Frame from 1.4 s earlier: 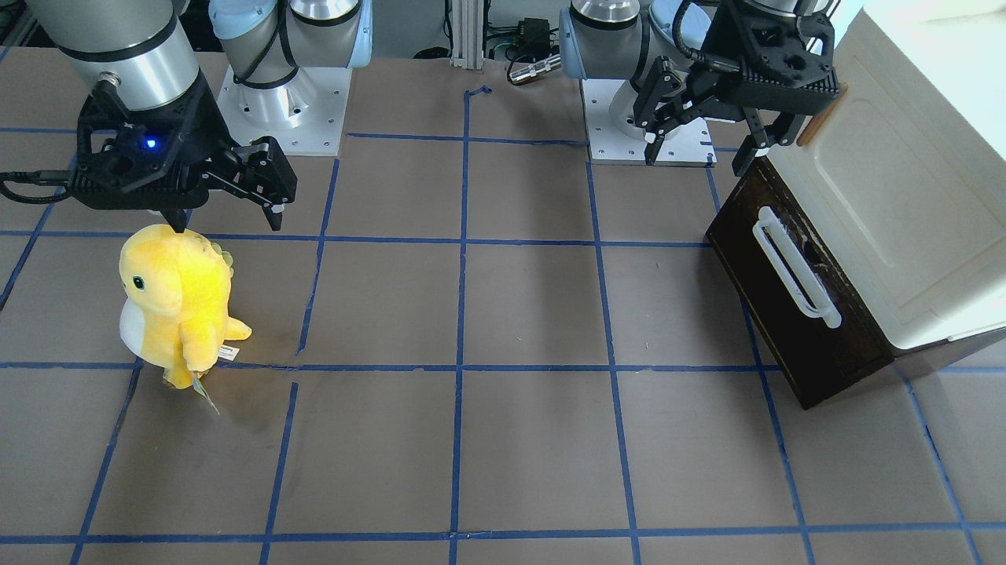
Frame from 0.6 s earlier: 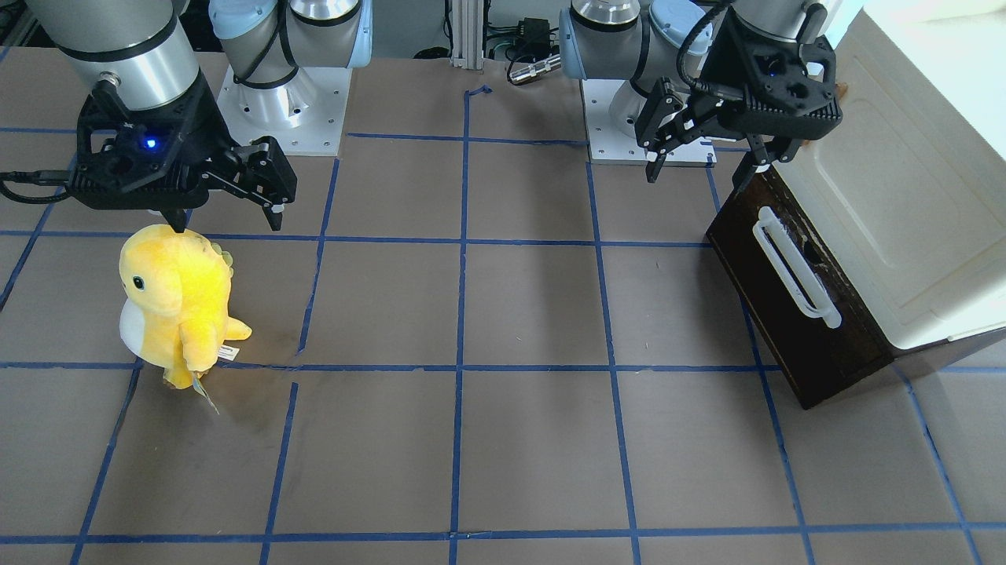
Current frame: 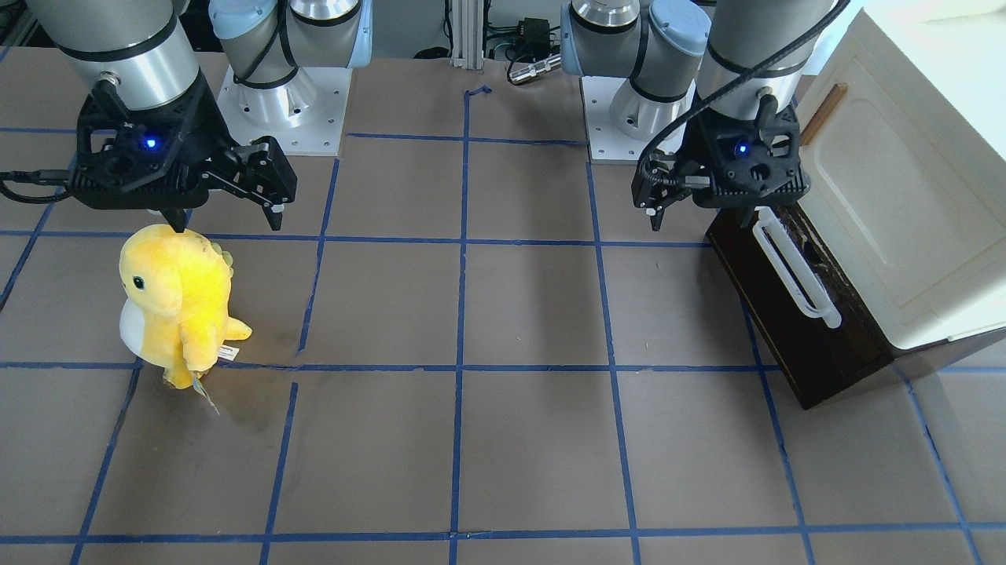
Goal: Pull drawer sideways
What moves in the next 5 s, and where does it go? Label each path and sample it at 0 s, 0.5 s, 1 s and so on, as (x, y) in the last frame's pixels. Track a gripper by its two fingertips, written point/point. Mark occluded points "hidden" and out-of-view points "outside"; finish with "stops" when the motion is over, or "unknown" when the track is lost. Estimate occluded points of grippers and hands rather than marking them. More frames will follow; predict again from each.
right gripper: (656, 229)/(744, 226) (702, 246)/(749, 235) (749, 262)/(755, 244) (777, 271)/(763, 249) (787, 272)/(774, 252) (797, 274)/(785, 254) (804, 273)/(793, 255) (809, 269)/(799, 253) (811, 267)/(803, 252) (807, 268)/(800, 257) (803, 270)/(796, 260)

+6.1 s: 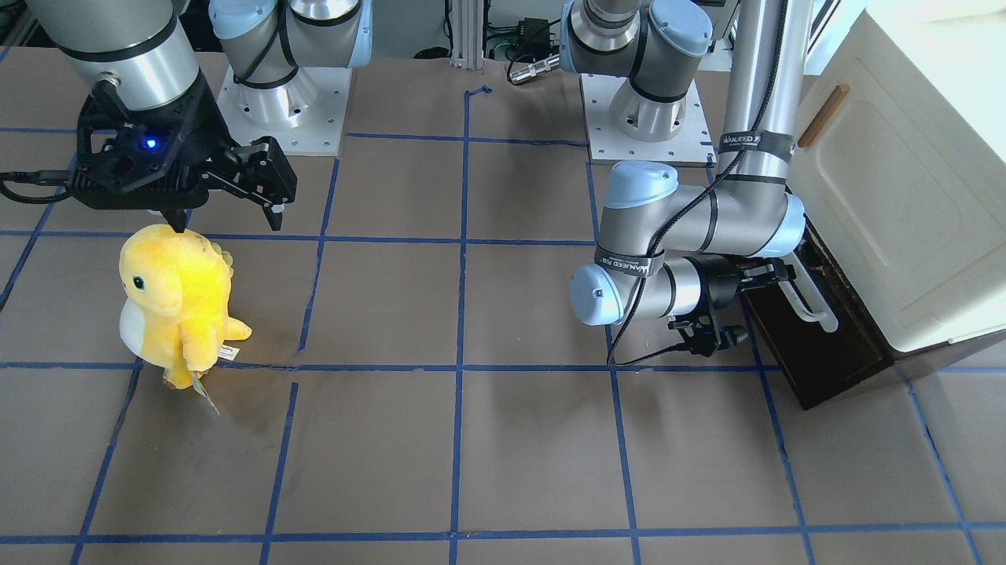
dark wooden drawer with white handle: (858, 276) (848, 278) (838, 279) (827, 281) (814, 282) (807, 283) (801, 284) (797, 284) stops
right gripper: (794, 275)/(787, 265) (783, 277)/(777, 267) (772, 280)/(766, 269) (761, 282)/(755, 271) (748, 284)/(742, 273) (741, 285)/(735, 274) (735, 287)/(728, 275) (734, 287)/(727, 272) (734, 287)/(727, 270) (733, 280)/(724, 257) (730, 263)/(719, 233)

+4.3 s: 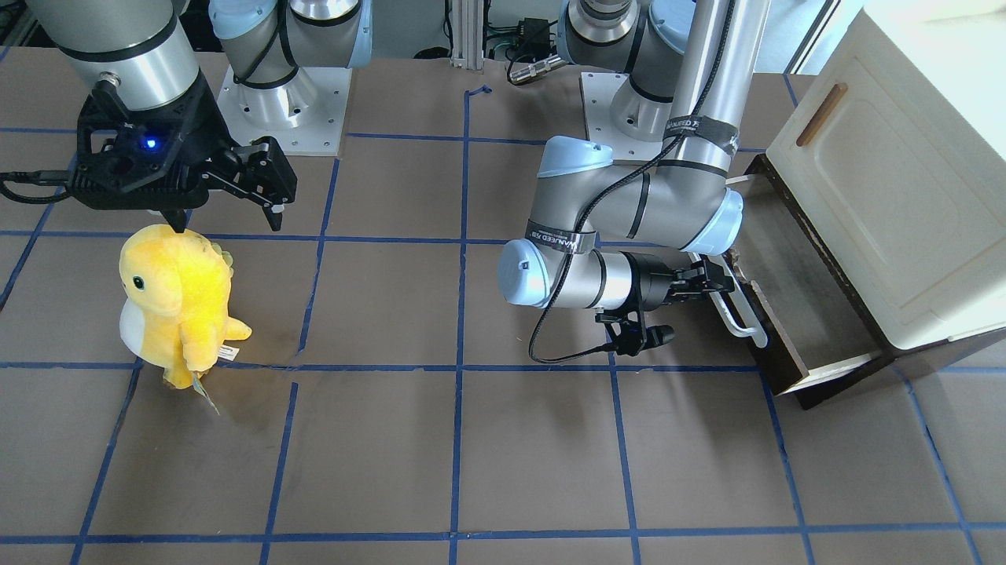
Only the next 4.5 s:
right gripper: (734, 287)/(726, 268) (731, 271)/(721, 244) (728, 254)/(716, 219) (690, 216)/(717, 193) (629, 165)/(721, 170) (630, 169)/(720, 174) (632, 172)/(718, 177) (635, 170)/(722, 174) (639, 167)/(727, 171) (641, 165)/(729, 169)

